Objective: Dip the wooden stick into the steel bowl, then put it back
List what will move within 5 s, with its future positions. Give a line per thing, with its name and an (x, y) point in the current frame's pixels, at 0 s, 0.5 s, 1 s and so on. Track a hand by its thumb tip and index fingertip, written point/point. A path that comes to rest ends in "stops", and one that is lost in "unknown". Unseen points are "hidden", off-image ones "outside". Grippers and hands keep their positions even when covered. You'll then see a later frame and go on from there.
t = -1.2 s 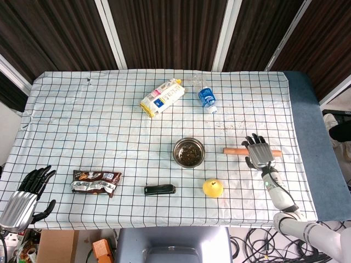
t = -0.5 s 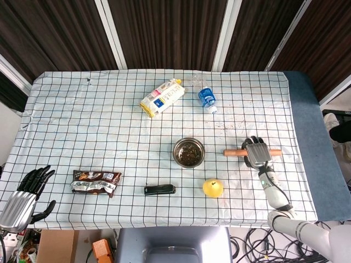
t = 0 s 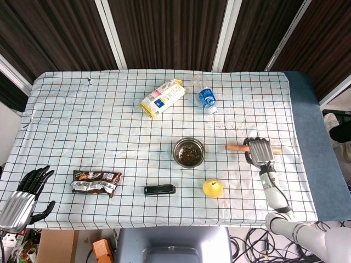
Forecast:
wooden stick: (253, 148) (251, 143) (256, 140) (262, 142) (266, 145) (268, 147) (270, 151) (274, 156) (248, 143) (211, 141) (189, 142)
right robot hand: (247, 151)/(245, 142) (246, 146)/(247, 138) (254, 142)/(253, 135) (261, 143)/(256, 138) (267, 145)/(258, 140) (270, 145)/(260, 139) (270, 149)/(262, 143) (269, 156)/(265, 151) (244, 143)/(239, 139) (205, 141)/(201, 136) (181, 143)/(178, 138)

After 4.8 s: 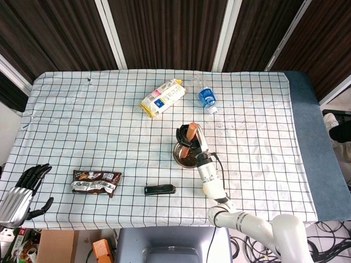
wooden stick: (189, 141) (189, 145) (191, 141) (194, 142) (199, 138) (218, 135) (244, 146) (253, 152) (253, 156) (245, 141) (242, 134)
right robot hand: (180, 141)/(178, 136) (181, 146)/(178, 141) (183, 142)/(181, 138) (185, 144)/(183, 139) (190, 142)/(187, 137) (206, 141)/(203, 135) (228, 149)/(228, 141) (237, 153)/(238, 145) (236, 158)/(237, 149) (236, 163)/(233, 135) (267, 181)/(267, 148)

